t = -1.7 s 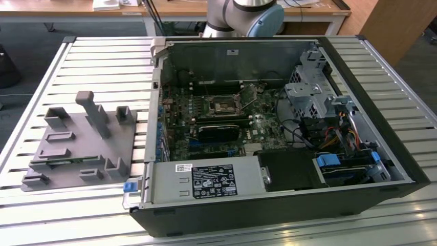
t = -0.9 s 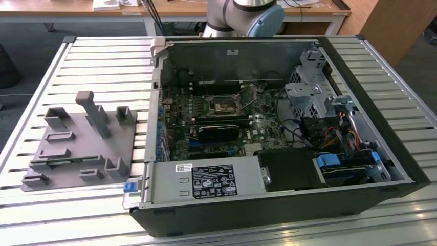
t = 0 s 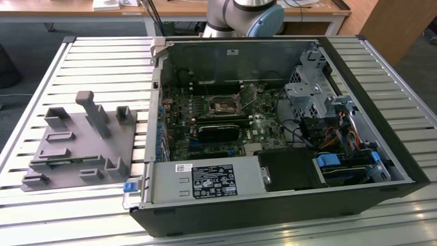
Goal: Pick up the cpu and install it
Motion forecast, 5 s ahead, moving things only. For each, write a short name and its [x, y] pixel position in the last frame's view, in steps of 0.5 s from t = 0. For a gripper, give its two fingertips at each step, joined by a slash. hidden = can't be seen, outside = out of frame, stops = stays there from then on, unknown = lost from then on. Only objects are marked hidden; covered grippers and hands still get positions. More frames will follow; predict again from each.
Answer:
gripper: outside outside outside outside outside outside outside [1, 69]/outside [7, 69]/outside [12, 69]/outside [16, 68]/outside

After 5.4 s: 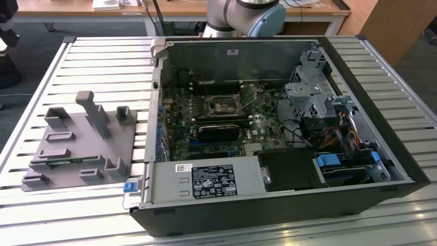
square silver CPU: [0, 45] [0, 45] [0, 45] [0, 45] [1, 45] [3, 45] [5, 45] [8, 45] [10, 45] [12, 45] [14, 45]
gripper: [18, 68]/outside [20, 68]/outside [21, 68]/outside [23, 68]/outside [25, 68]/outside [28, 68]/outside [30, 68]/outside [32, 67]/[0, 69] [34, 67]/[3, 69] [37, 67]/[5, 69] [39, 67]/[8, 69]

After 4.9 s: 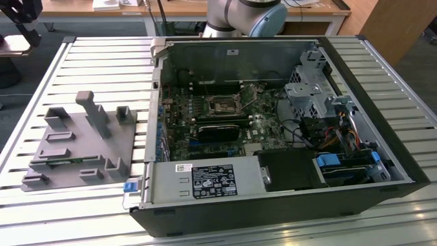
square silver CPU: [14, 45] [16, 45] [19, 45] [21, 45] [23, 45] [26, 45] [29, 45] [32, 45] [34, 45] [37, 45] [39, 45]
gripper: [39, 67]/[7, 69] [41, 67]/[10, 69] [43, 67]/[12, 69] [46, 67]/[14, 68] [48, 66]/[17, 68] [51, 66]/[20, 68] [53, 66]/[22, 68] [56, 66]/[25, 68] [58, 66]/[27, 68] [60, 66]/[29, 67] [63, 66]/[32, 67]

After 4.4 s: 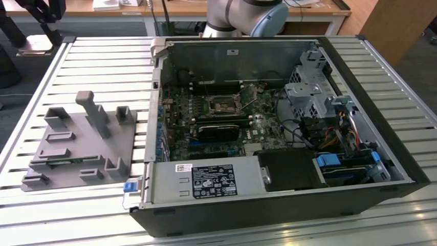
square silver CPU: [36, 45] [39, 45] [41, 45] [44, 45] [48, 45] [55, 45] [62, 45] [66, 46] [70, 46] [74, 47] [78, 47]
gripper: [60, 66]/[29, 67] [62, 66]/[32, 67] [65, 65]/[34, 67] [68, 65]/[37, 67] [71, 65]/[40, 67] [78, 64]/[48, 66] [84, 65]/[55, 67] [90, 66]/[61, 67] [93, 66]/[64, 68] [95, 67]/[66, 68] [97, 67]/[68, 69]

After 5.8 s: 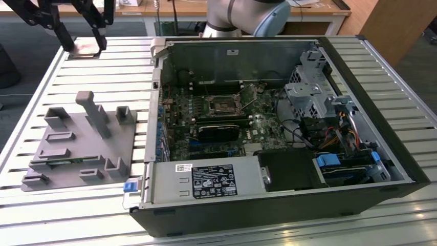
square silver CPU: [85, 48] [92, 49] [104, 51] [117, 53] [131, 56] [145, 58] [160, 59] [171, 60] [179, 60] [185, 60] [189, 61]
gripper: [105, 67]/[76, 69] [112, 67]/[84, 69] [123, 68]/[96, 69] [135, 70]/[108, 72] [149, 72]/[123, 74] [163, 73]/[137, 75] [176, 74]/[151, 75] [186, 73]/[162, 75] [193, 73]/[169, 75] [198, 73]/[174, 75] [202, 73]/[178, 75]

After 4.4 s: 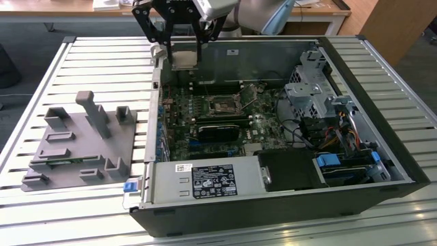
square silver CPU: [184, 60] [189, 61] [194, 61] [200, 61] [206, 62] [210, 62] [213, 62] [217, 62] [222, 62] [227, 62] [232, 62]
gripper: [197, 73]/[174, 75] [201, 73]/[177, 75] [207, 73]/[183, 75] [213, 73]/[190, 75] [218, 74]/[195, 75] [222, 74]/[200, 75] [225, 74]/[202, 75] [228, 74]/[205, 75] [233, 74]/[211, 75] [237, 73]/[215, 75] [242, 72]/[221, 74]

